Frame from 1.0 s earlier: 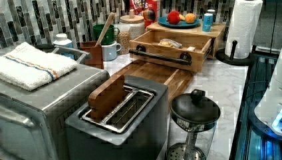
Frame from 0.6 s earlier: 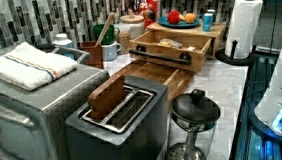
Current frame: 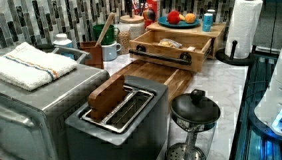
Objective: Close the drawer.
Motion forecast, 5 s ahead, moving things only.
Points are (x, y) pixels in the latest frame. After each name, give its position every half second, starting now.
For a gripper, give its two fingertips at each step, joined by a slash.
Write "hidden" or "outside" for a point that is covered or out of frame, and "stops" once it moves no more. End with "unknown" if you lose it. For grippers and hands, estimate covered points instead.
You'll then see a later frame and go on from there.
wooden drawer with black handle: (170, 50) (170, 50) (170, 50) (170, 50) (170, 50) (170, 50) (171, 49) (174, 47) (178, 44) (182, 41) (183, 40)
black robot gripper: (130, 16)/(141, 15) (130, 25)/(144, 21) (132, 40)/(138, 35) (138, 51)/(142, 48) (144, 63)/(146, 60) (149, 70)/(150, 68) (152, 65)/(153, 63) (154, 62)/(155, 59) (156, 59)/(157, 57) (165, 49)/(166, 47) (167, 46)/(168, 44)

